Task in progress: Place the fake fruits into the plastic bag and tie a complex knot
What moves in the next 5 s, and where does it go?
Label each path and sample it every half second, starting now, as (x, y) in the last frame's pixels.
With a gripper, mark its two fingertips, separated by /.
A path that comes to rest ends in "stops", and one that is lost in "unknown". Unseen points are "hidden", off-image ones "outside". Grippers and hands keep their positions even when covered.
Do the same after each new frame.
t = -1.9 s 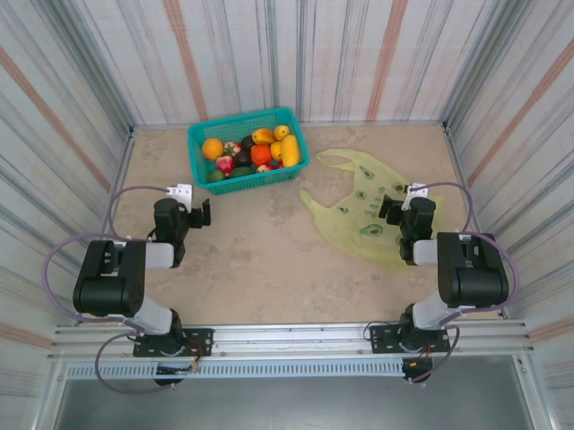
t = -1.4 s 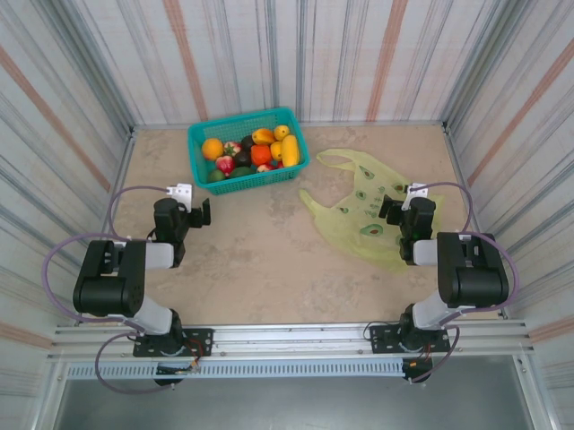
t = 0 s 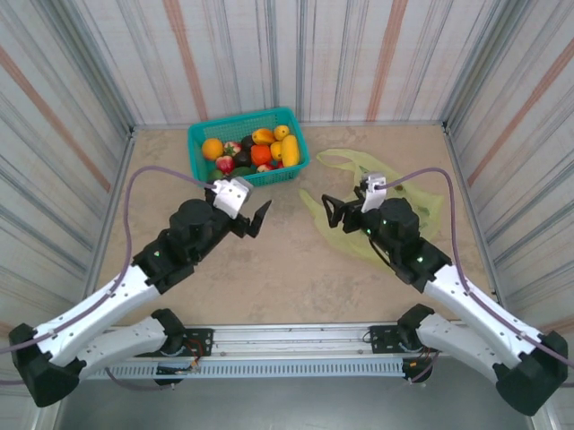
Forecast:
yellow-green avocado-print plastic bag: (374, 211) (374, 211) (374, 211) (370, 211) (364, 209) (338, 209) (311, 220) (306, 227) (305, 225) (305, 221) (296, 206)
robot's left gripper: (235, 180)/(268, 201) (187, 204)/(224, 203) (197, 225)/(231, 219) (192, 226)/(227, 220) (198, 219)/(232, 211) (258, 160)/(277, 145) (276, 149)/(291, 127) (291, 142)/(304, 121) (297, 132)/(306, 115) (298, 131)/(302, 125) (288, 123)/(288, 123)
robot's right gripper: (324, 197)/(354, 189) (345, 223)/(375, 229) (310, 214)/(339, 209) (307, 211)/(316, 209) (317, 190)/(317, 190) (313, 161)/(313, 161) (293, 163)/(293, 163) (288, 171)/(288, 171) (287, 176)/(288, 175) (287, 178)/(287, 178) (281, 180)/(297, 169)

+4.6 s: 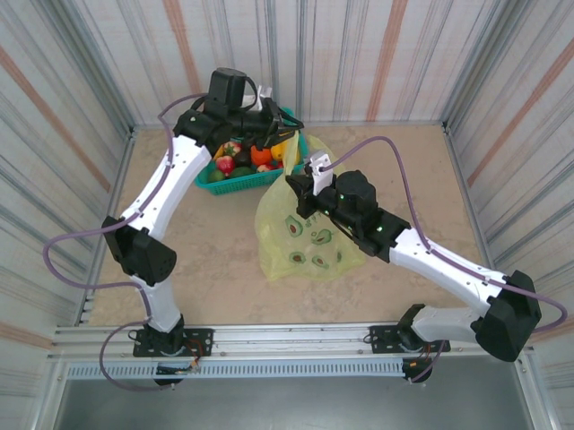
yellow-green avocado-print plastic bag: (305, 220) (294, 202) (234, 191) (206, 208) (204, 207) (207, 205) (209, 203) (216, 198) (222, 193) (226, 189) (226, 189)
teal plastic basket: (248, 150) (248, 150) (248, 150) (248, 150) (249, 150) (297, 163) (345, 177) (354, 183) (363, 189) (369, 193) (369, 193)
orange-yellow mango: (264, 137) (264, 137) (264, 137) (264, 137) (265, 138) (317, 155) (369, 172) (378, 179) (386, 186) (391, 190) (392, 190)
long yellow mango: (290, 150) (290, 150) (290, 150) (290, 150) (291, 151) (335, 176) (380, 200) (391, 207) (402, 214) (408, 219) (408, 219)
yellow mango: (282, 133) (282, 133) (282, 133) (282, 133) (283, 133) (336, 155) (389, 178) (398, 184) (408, 190) hidden hidden
round red-orange fruit: (261, 154) (261, 154) (261, 154) (261, 154) (262, 155) (309, 171) (356, 187) (365, 193) (375, 200) (380, 204) (380, 204)
robot's left gripper: (299, 131)/(302, 126) (286, 121)/(287, 121) (227, 123)/(227, 123) (187, 150)/(187, 150) (190, 147)/(191, 146) (192, 142)/(192, 141) (202, 135)/(202, 135) (213, 130)/(213, 130) stops
robot's right gripper: (287, 178)/(287, 178) (280, 178)/(298, 166) (317, 107)/(340, 107) (309, 142)/(328, 150) (302, 160)/(314, 163) (327, 172)/(331, 174) (388, 219)/(392, 222) (416, 233)/(426, 239) (392, 175)/(421, 187) (373, 184)/(397, 192) (386, 190)/(404, 192)

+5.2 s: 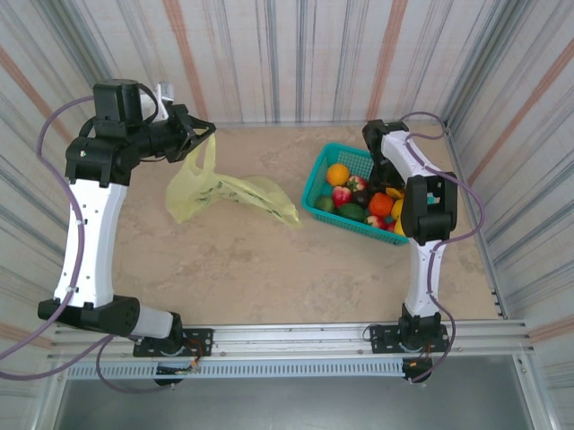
yellow-green avocado-print plastic bag: (226, 190) (226, 191) (226, 193) (226, 197) (227, 199) (241, 193) (257, 172) (250, 193) (258, 198) (255, 205) (236, 216)
orange-yellow mango: (392, 190) hidden (293, 128) (266, 141) (241, 174) (244, 176) (278, 182) (270, 206) (284, 210) (281, 217) (263, 232)
robot's left gripper: (213, 129)/(213, 129) (214, 131)/(214, 131) (217, 128)/(217, 127) (220, 131)/(220, 131) (222, 129)/(222, 129) (226, 125)/(226, 124) (228, 130)/(228, 130) (254, 143)/(254, 143) (268, 152)/(268, 152) (258, 125)/(258, 125) (264, 149)/(264, 149)
robot's right gripper: (388, 189)/(402, 191) (368, 154)/(380, 157) (309, 135)/(320, 139) (264, 148)/(270, 150) (240, 179)/(246, 180) (245, 178)/(255, 178) (266, 182)/(289, 184) (267, 202)/(290, 202) (274, 185)/(296, 187) (269, 185)/(285, 190) (263, 181)/(277, 190)

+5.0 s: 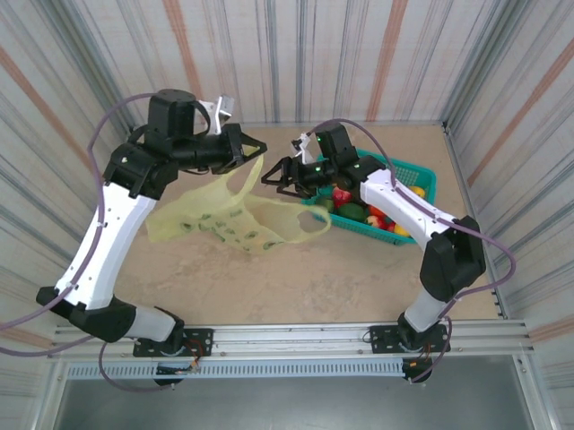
yellow-green avocado-print plastic bag: (236, 216) (236, 217) (236, 216) (235, 215) (234, 214) (234, 213) (233, 212) (233, 207) (233, 198) (226, 193) (216, 187)
orange-yellow mango: (263, 232) (260, 234) (260, 235) (260, 234) (259, 234) (259, 234) (258, 234) (257, 231) (255, 225) (245, 223) (231, 221)
long yellow mango: (408, 219) (408, 219) (408, 219) (407, 219) (406, 219) (396, 204) (379, 179) (339, 165) (274, 154) (254, 170) (244, 196)
robot's left gripper: (264, 149)/(264, 148) (264, 146)/(264, 146) (259, 141)/(259, 141) (256, 140)/(256, 139) (255, 138)/(255, 137) (255, 136)/(255, 136) (257, 136)/(257, 136) (247, 118)/(247, 118) (248, 117)/(248, 116) (231, 108)/(231, 107) (234, 113)/(234, 113)
robot's right gripper: (263, 181)/(277, 190) (304, 158)/(316, 168) (379, 195)/(403, 209) (390, 209)/(417, 217) (391, 217)/(418, 223) (395, 215)/(411, 220) (389, 182)/(402, 187) (304, 152)/(317, 153) (264, 145)/(276, 143) (244, 184)/(256, 180) (220, 192)/(232, 186)

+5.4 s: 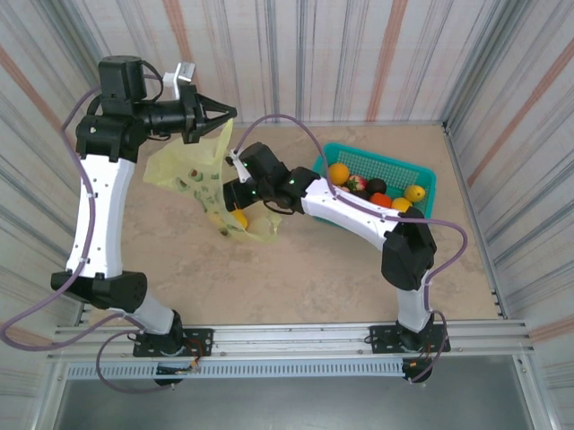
yellow-green avocado-print plastic bag: (208, 184) (218, 184) (229, 196) (230, 198) (231, 193) (233, 191) (233, 192) (232, 193) stops
orange-yellow mango: (221, 220) (230, 214) (240, 218) (240, 221) stops
yellow mango: (413, 193) (413, 193) (413, 193) (413, 193) (413, 193) (413, 193) (413, 193) (407, 190) (369, 173) (332, 156) (296, 157)
robot's left gripper: (234, 114)/(234, 113) (219, 120)/(219, 119) (246, 134)/(246, 134) (245, 130)/(245, 129) (248, 121)/(249, 121) (252, 119)/(252, 118) (253, 118)/(254, 117) (251, 116)/(251, 115) (252, 115)/(252, 115) (249, 113)/(249, 113) (247, 118)/(247, 117)
robot's right gripper: (218, 197)/(241, 186) (260, 202)/(282, 192) (268, 187)/(286, 183) (295, 155)/(309, 161) (375, 174)/(400, 185) (404, 177)/(429, 184) (401, 187)/(423, 194) (402, 194)/(417, 198) (400, 174)/(412, 178) (360, 154)/(373, 157) (294, 166)/(302, 167)

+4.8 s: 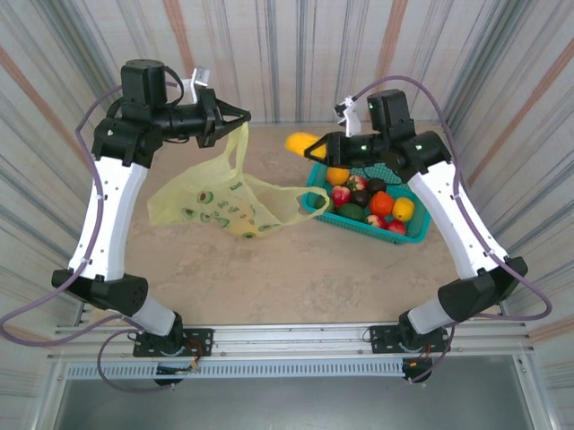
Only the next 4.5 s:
yellow-green avocado-print plastic bag: (231, 195) (231, 195) (227, 196) (225, 202) (226, 207) stops
yellow mango: (307, 145) (274, 180) (256, 194) (250, 213) (252, 216) stops
round red-orange fruit: (381, 203) (381, 203) (381, 203) hidden (381, 203) (381, 203) (380, 205) (379, 206) (378, 205) (381, 191)
robot's left gripper: (248, 117)/(248, 117) (246, 119)/(246, 118) (248, 119)/(248, 119) (237, 126)/(237, 126) (234, 139)/(235, 139) (238, 138)/(238, 138) stops
robot's right gripper: (306, 154)/(315, 156) (274, 188)/(282, 189) (234, 196)/(241, 196) (231, 196)/(249, 195) (272, 177)/(288, 176) (359, 186)/(382, 192) (366, 200)/(391, 205) (364, 206)/(390, 210) (369, 201)/(388, 205) (373, 187)/(391, 192)

